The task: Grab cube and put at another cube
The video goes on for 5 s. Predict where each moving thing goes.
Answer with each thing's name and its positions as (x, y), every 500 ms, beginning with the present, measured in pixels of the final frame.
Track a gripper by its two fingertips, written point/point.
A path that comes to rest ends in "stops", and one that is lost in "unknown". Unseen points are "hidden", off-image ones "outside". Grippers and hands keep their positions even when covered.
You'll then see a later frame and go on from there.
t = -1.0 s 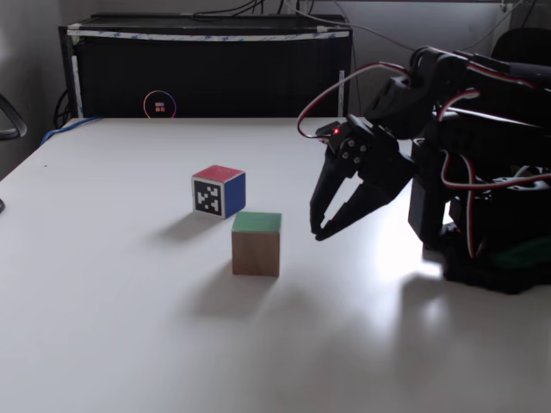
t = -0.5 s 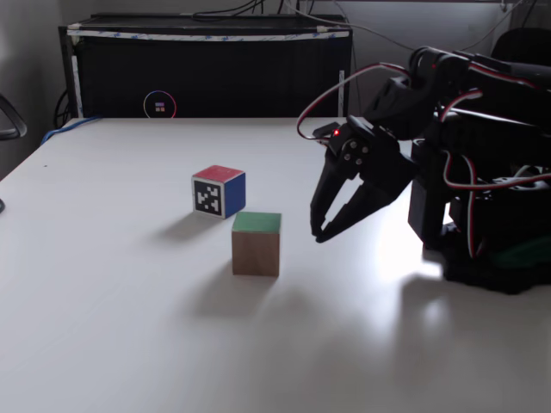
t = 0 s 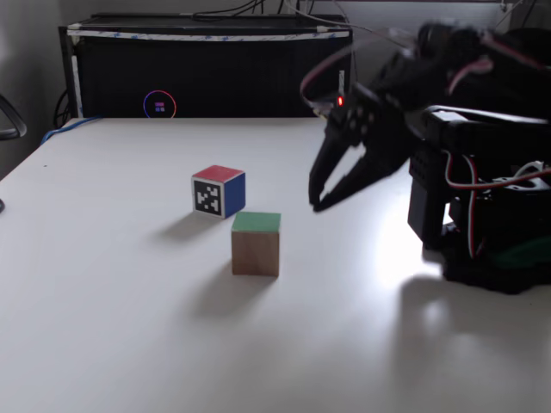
wooden cube with green top: (257, 244) (257, 244) (257, 244) (257, 244) (256, 242) (253, 156) (244, 152) (234, 149) (225, 145) (223, 153) (222, 155)
gripper: (316, 211)/(316, 211) (310, 195)/(252, 171) (302, 215)/(223, 207) (288, 241)/(215, 235) (276, 258)/(231, 254) (267, 175)/(229, 157) (241, 165)/(208, 153) (243, 153)/(214, 143) (241, 161)/(213, 152) (241, 163)/(198, 150) (278, 150)/(211, 123)

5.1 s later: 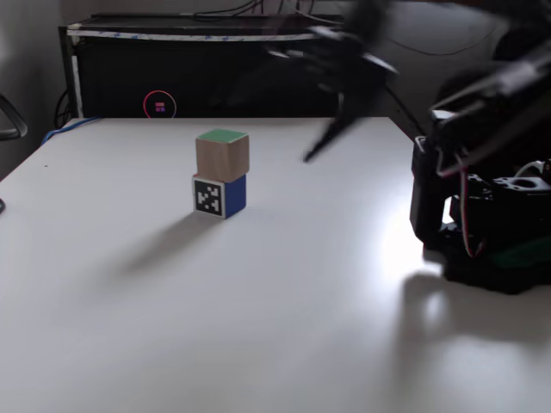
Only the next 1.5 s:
gripper: (302, 158)/(231, 119) (304, 212)/(245, 165) (321, 247)/(320, 246) (321, 247)/(317, 244)

